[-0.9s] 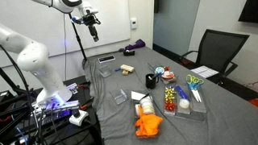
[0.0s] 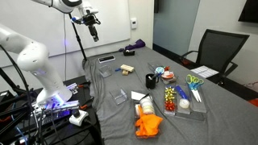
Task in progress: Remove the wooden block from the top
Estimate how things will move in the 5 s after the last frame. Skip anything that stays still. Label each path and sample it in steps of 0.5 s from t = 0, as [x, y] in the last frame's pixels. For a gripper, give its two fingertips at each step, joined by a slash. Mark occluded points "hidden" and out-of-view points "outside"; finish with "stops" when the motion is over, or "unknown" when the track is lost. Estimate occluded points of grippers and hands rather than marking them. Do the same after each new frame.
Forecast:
gripper: [97, 41]/[98, 40] [96, 43]/[99, 41] [103, 47]/[108, 43] [112, 47]/[116, 43] [113, 48]/[117, 44] [118, 56]/[124, 52] [121, 62]/[127, 58] [124, 65]/[129, 61] [125, 67]/[130, 63] [125, 68]/[131, 64] [125, 69]/[130, 66]

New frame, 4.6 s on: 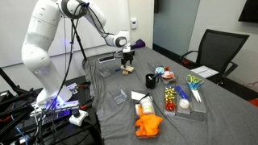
light wooden block: [127, 68] [127, 68] [128, 68] [129, 66] [130, 65] [131, 64] [131, 65] [132, 66] [133, 67] [133, 69] [133, 71]
gripper: [125, 68]/[131, 64] [125, 69]/[130, 66] [125, 70]/[129, 68] [126, 70]/[129, 68] [127, 67]/[131, 65] [128, 67]/[133, 66] [128, 67]/[133, 67] [131, 67]/[136, 67] [131, 67]/[136, 67] [131, 70]/[136, 70] [130, 71]/[137, 72]

